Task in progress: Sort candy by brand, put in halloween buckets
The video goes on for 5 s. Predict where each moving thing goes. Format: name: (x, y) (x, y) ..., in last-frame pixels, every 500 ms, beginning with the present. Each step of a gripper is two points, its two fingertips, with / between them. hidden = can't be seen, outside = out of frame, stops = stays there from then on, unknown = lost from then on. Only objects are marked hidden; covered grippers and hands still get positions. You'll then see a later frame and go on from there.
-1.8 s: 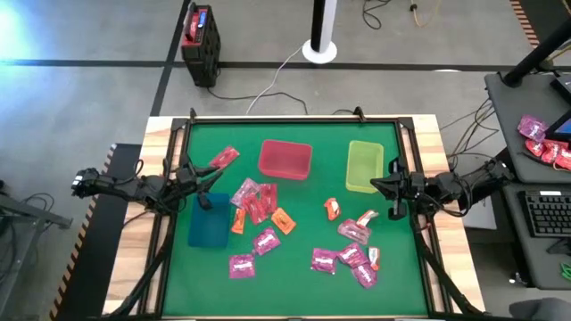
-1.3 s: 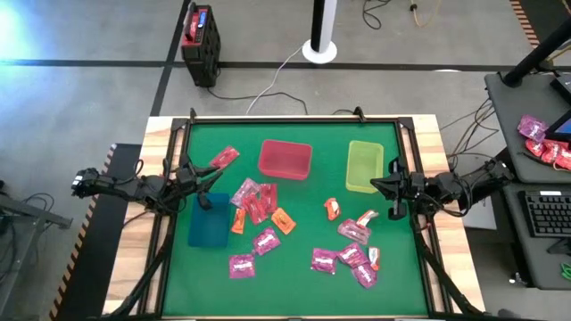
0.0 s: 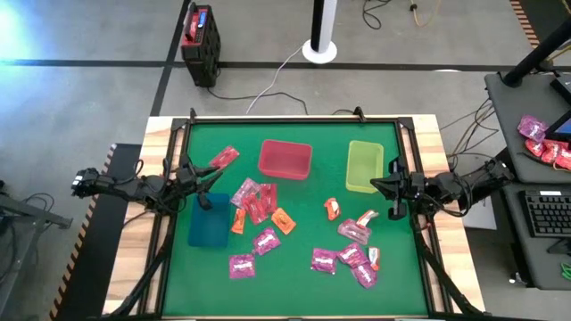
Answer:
robot's left gripper: (220, 168)/(222, 172) (221, 169)/(222, 172) (219, 166)/(221, 169) (220, 167)/(221, 169) (218, 162)/(220, 165) (225, 159)/(228, 162) (221, 153)/(224, 156) (223, 150)/(232, 159) (224, 154)/(232, 162) (227, 156)/(228, 156) (246, 149)/(246, 150)
robot's right gripper: (367, 184)/(367, 184) (367, 184)/(367, 184) (368, 183)/(368, 183) (368, 183)/(368, 183) (364, 170)/(364, 170) (349, 175)/(349, 175) (349, 175)/(349, 175) (348, 177)/(350, 173) stops

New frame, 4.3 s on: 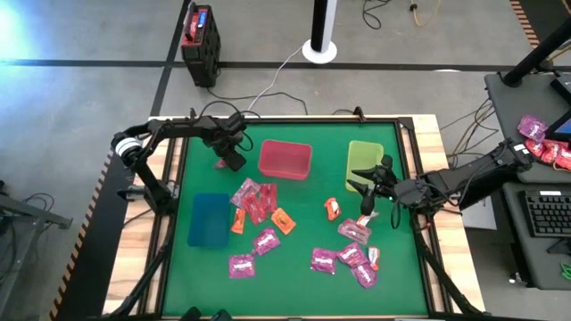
red candy packet: (226, 159) hidden hidden hidden hidden hidden (215, 211) stops
robot's left gripper: (227, 156)/(229, 158) (229, 150)/(229, 150) (269, 149)/(269, 149) (245, 215)/(245, 215) (212, 206)/(213, 209) (209, 203)/(211, 210) (208, 202)/(210, 212) (233, 192)/(233, 205) stops
robot's right gripper: (347, 179)/(351, 172) (347, 180)/(351, 172) (347, 180)/(351, 172) (347, 181)/(351, 173) (347, 182)/(351, 174) (346, 184)/(350, 176) (342, 187)/(346, 179) (317, 196)/(322, 188) (292, 223)/(299, 213) (286, 227)/(295, 219) (288, 226)/(295, 220)

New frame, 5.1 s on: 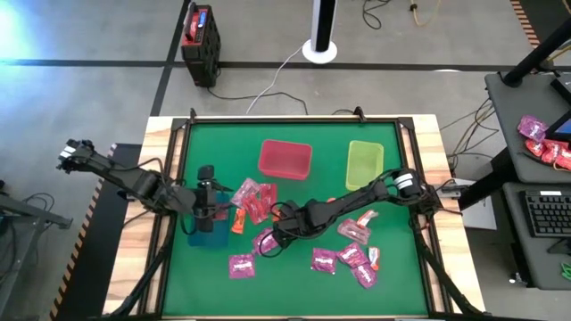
orange candy packet: (283, 220) (285, 215) (334, 167) (361, 159) (368, 178) stops
robot's left gripper: (234, 192)/(234, 205) (242, 202)/(240, 216) (255, 208)/(254, 222) (256, 220)/(255, 234) (262, 229)/(262, 242) (260, 236)/(259, 249) (260, 235)/(260, 248) (261, 232)/(260, 246) stops
robot's right gripper: (288, 226)/(294, 221) (295, 220)/(295, 219) (346, 175)/(346, 175) (377, 163)/(377, 162) (362, 168)/(369, 165) (324, 243)/(324, 234) (324, 261)/(325, 252) (323, 264)/(324, 251) (322, 259)/(322, 258) (312, 251)/(312, 251) (311, 256)/(311, 248)

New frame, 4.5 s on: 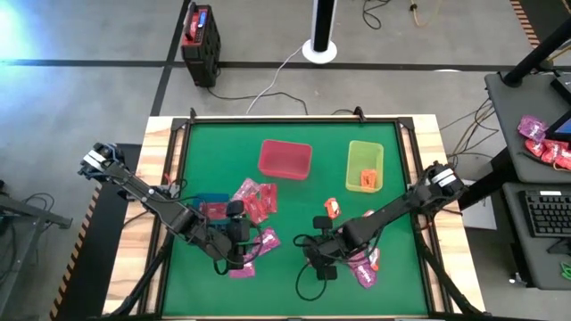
robot's left gripper: (261, 229)/(261, 243) (261, 229)/(261, 243) (261, 229)/(261, 242) (261, 228)/(261, 242) (254, 217)/(255, 230) (251, 212)/(253, 224) (253, 209)/(256, 221) (258, 213)/(260, 225) (268, 214)/(270, 225) (272, 205)/(273, 216) (271, 201)/(272, 211)
robot's right gripper: (312, 251)/(312, 251) (311, 256)/(311, 248) (311, 260)/(312, 247) (309, 255)/(309, 254) (290, 200)/(290, 200) (287, 145)/(288, 144) (286, 147)/(291, 139) (300, 179)/(303, 169) (312, 210)/(314, 198) stops

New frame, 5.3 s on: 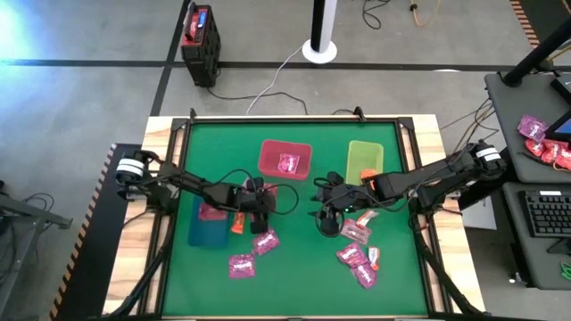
red candy packet: (268, 198) (260, 200) (253, 202) (236, 211) (216, 227) (213, 232) stops
robot's left gripper: (270, 202)/(271, 212) (271, 209)/(271, 210) (273, 213)/(273, 213) (219, 225)/(219, 225) (211, 226)/(212, 230) (223, 218)/(223, 228) (238, 203)/(238, 211) stops
robot's right gripper: (308, 213)/(310, 200) (308, 213)/(310, 200) (308, 213)/(310, 200) (309, 213)/(310, 201) (308, 213)/(310, 200) (312, 212)/(316, 202) (335, 218)/(344, 211) (326, 215)/(339, 205) (325, 215)/(337, 206) (324, 214)/(332, 209) (324, 214)/(327, 211)

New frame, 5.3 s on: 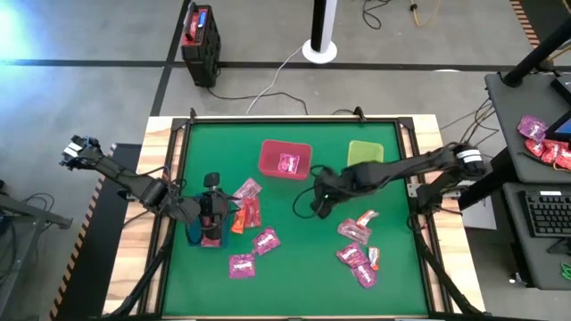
pink candy packet: (354, 231) (354, 231) (354, 231) (354, 231) (354, 231) (354, 231) (353, 231) hidden (286, 213) (286, 209) (281, 209)
robot's left gripper: (241, 200)/(241, 209) (241, 200)/(242, 209) (241, 200)/(242, 209) (241, 201)/(242, 209) (250, 205)/(250, 214) (252, 206)/(252, 214) (252, 206)/(252, 214) (252, 206)/(252, 214) (261, 211)/(262, 220) (270, 205)/(272, 219) (280, 207)/(282, 220)
robot's right gripper: (323, 196)/(326, 193) (359, 158)/(364, 156) (355, 159)/(365, 154) (336, 192)/(344, 183) (341, 234)/(346, 221) (346, 235)/(350, 218) (342, 234)/(344, 223) (333, 226)/(333, 225) (285, 215)/(285, 214) (285, 204)/(285, 203) (277, 206)/(277, 206)

